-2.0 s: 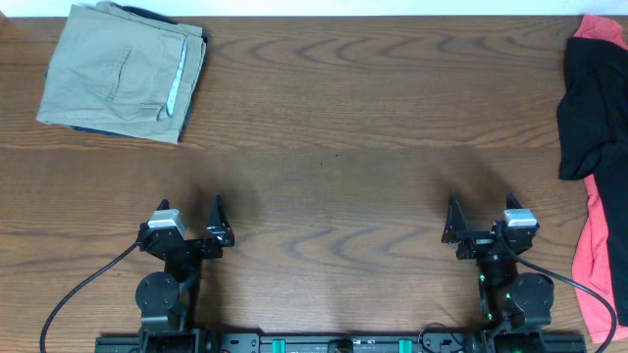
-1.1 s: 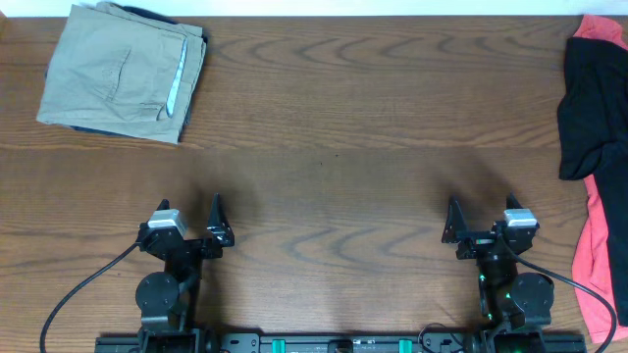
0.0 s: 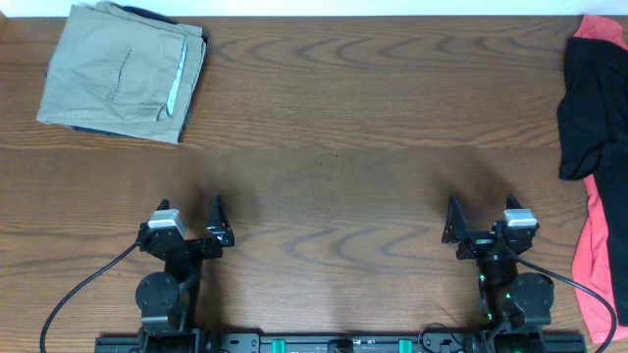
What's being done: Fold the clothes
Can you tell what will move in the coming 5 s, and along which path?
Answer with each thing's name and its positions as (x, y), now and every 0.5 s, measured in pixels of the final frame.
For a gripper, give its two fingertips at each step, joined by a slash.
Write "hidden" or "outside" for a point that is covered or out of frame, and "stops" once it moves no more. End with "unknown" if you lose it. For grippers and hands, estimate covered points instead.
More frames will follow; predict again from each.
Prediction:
robot's right gripper: (453, 197)/(506, 195) (453, 197)/(506, 195) (449, 194)/(497, 190) (438, 210)/(465, 187) (513, 123)/(571, 143) (588, 107)/outside (591, 150)/outside (586, 151)/(621, 169) (583, 152)/(616, 169) (596, 164)/(596, 164) (617, 130)/(617, 130)

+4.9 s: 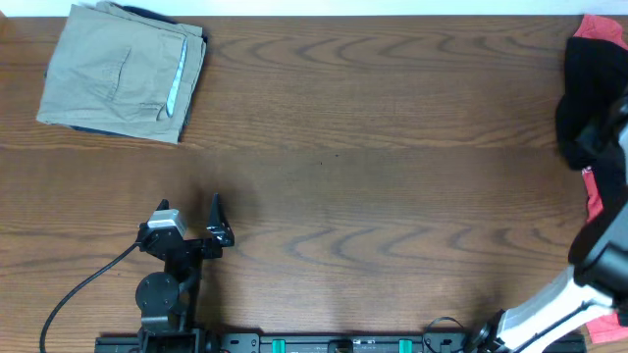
black t-shirt: (605, 163) (587, 162) (461, 174) (437, 178) (429, 179) (425, 179) (414, 176) (386, 185) (359, 200) stops
robot's right gripper: (610, 149)/(610, 149) (533, 69)/(533, 69) (325, 117)/(325, 117) (282, 200)/(305, 187) (354, 137)/(405, 128) (327, 159)/(372, 152) (301, 200)/(327, 193) (276, 224)/(276, 224) (263, 199)/(306, 177) (393, 109)/(443, 110) (430, 117)/(474, 129)

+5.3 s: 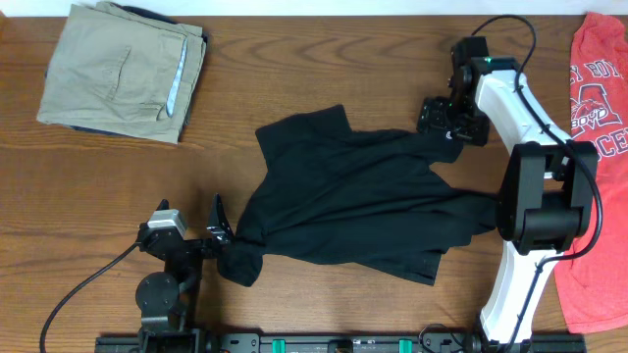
black t-shirt: (359, 200) (359, 200) (357, 189) (367, 159) stops
robot's right gripper: (425, 130)/(464, 141) (433, 128)/(433, 128) (387, 42)/(387, 42) outside (384, 53)/(433, 59) (451, 96)/(515, 108) (456, 188)/(517, 202) (416, 248)/(452, 257) (404, 262)/(429, 269) (409, 266)/(415, 268) (421, 260)/(421, 260)

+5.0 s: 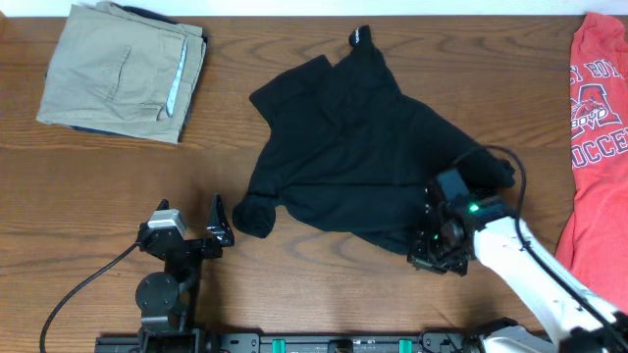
robot's left gripper: (168, 202)/(216, 196) (168, 202)/(216, 196) (168, 202)/(216, 196) (179, 203)/(217, 193) (208, 209)/(241, 203) (212, 207)/(254, 195) (256, 202)/(294, 188) (258, 212)/(298, 198) (272, 208)/(306, 200) (284, 212)/(285, 212) (255, 209)/(258, 208)
robot's right gripper: (419, 263)/(419, 263) (462, 239)/(462, 239) (503, 250)/(503, 250) (507, 245)/(507, 245) (504, 243)/(504, 243) (497, 237)/(497, 237) (493, 234)/(493, 234) stops

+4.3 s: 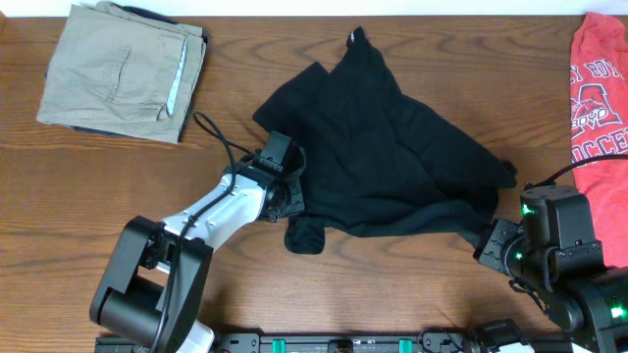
black t-shirt: (378, 157) (376, 158) (375, 159) (375, 159) (375, 160) (363, 163) (356, 171) (349, 179) (346, 185) stops
robot's left gripper: (286, 207)/(292, 206) (258, 220)/(259, 219) (249, 203)/(287, 196) (259, 214)/(292, 210) (289, 216)/(292, 216) (250, 221)/(251, 221) (224, 214)/(232, 212) (217, 233)/(249, 228) (196, 237)/(229, 227) (219, 242)/(245, 230) (250, 250)/(262, 245)
robot's right gripper: (490, 236)/(490, 236) (490, 235)/(490, 235) (489, 230)/(489, 230) (487, 232)/(487, 232) (488, 232)/(488, 232) (487, 232)/(487, 232) (486, 223)/(486, 223) (487, 227)/(487, 227) (503, 232)/(503, 232) (513, 217)/(513, 217) (510, 215)/(510, 215)

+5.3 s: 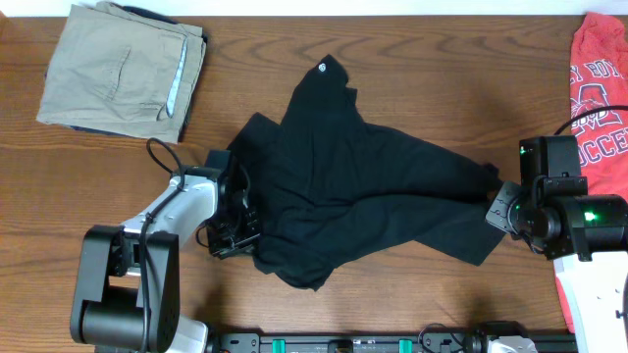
black t-shirt: (349, 187) (354, 181) (359, 175) (362, 167) (358, 154) (353, 142) (352, 131) (344, 155) (338, 179) (339, 185) (337, 185)
robot's left gripper: (254, 254)/(255, 253) (219, 199)/(220, 199) (184, 183)/(186, 183) (217, 63)/(218, 62) outside (230, 132)/(231, 132) (222, 151)/(224, 150) (216, 224)/(217, 224) (198, 257)/(228, 245) (221, 295)/(249, 285) (245, 298)/(272, 287)
robot's right gripper: (510, 213)/(510, 213) (518, 181)/(518, 181) (554, 162)/(554, 162) (508, 50)/(508, 50) outside (515, 117)/(515, 117) (506, 155)/(506, 155) (499, 194)/(499, 194) (489, 219)/(504, 224) (477, 211)/(514, 226) (476, 211)/(514, 226)

